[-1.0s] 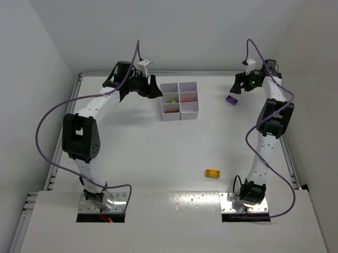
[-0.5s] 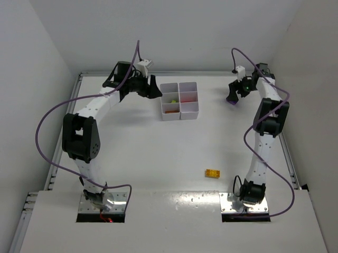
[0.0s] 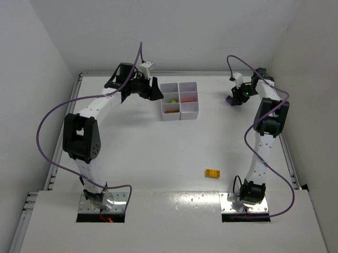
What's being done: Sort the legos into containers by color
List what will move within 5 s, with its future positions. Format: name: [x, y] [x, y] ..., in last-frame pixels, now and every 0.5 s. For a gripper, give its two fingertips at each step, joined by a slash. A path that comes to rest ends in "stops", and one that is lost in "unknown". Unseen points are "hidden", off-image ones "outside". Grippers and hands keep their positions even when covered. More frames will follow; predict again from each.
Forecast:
purple lego brick: [231, 100] [215, 78] [197, 71] [186, 73] [186, 80] hidden hidden hidden hidden hidden hidden
robot's left gripper: [156, 93]/[164, 97] [156, 106]/[163, 109] [157, 103]/[164, 107] [156, 101]/[163, 104] [155, 99]/[163, 103] [156, 98]/[163, 102] [171, 107]/[177, 113] [208, 161]/[207, 170] [212, 175]/[210, 186] [214, 173]/[213, 185] [217, 177]/[218, 183]
robot's right gripper: [232, 104]/[234, 102] [217, 83]/[219, 79] [197, 71]/[199, 67] [188, 78]/[190, 73] [189, 85]/[190, 81] [189, 89]/[191, 81] [198, 78]/[203, 69] [250, 95]/[262, 92] [258, 103]/[270, 101] [259, 105]/[271, 103] [262, 107]/[275, 105]

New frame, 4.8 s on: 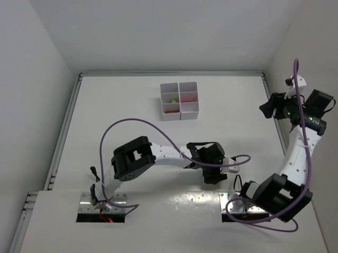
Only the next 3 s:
yellow lego brick: hidden [194, 157] [190, 110] [191, 105] [192, 108] [190, 110] [189, 111]
robot's left gripper: [216, 173]/[216, 184] [209, 172]/[209, 178] [187, 113]/[190, 118] [188, 104]/[191, 108] [188, 104]/[193, 112] [186, 91]/[197, 102] [112, 115]/[129, 116]
robot's right gripper: [261, 107]/[273, 105] [266, 104]/[278, 103] [267, 99]/[277, 99] [266, 96]/[276, 97] [266, 97]/[276, 98] [249, 96]/[261, 96] [229, 108]/[243, 110]

